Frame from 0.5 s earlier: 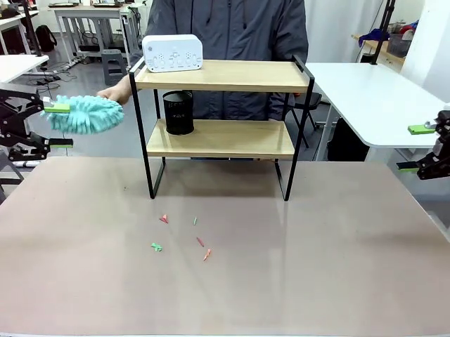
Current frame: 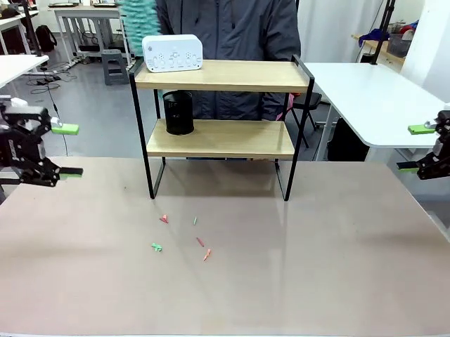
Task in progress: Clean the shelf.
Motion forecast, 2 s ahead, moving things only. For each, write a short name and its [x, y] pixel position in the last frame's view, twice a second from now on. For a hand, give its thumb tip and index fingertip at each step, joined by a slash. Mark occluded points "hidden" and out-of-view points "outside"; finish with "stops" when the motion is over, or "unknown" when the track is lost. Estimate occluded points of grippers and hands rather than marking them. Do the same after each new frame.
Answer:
teal fluffy duster: [145, 29] [202, 40] [199, 37] [203, 39] [219, 42]
hand on the left: [159, 77]/[167, 84] [202, 92]/[207, 103] [198, 91]/[204, 101] [205, 91]/[211, 102] [217, 91]/[224, 103]

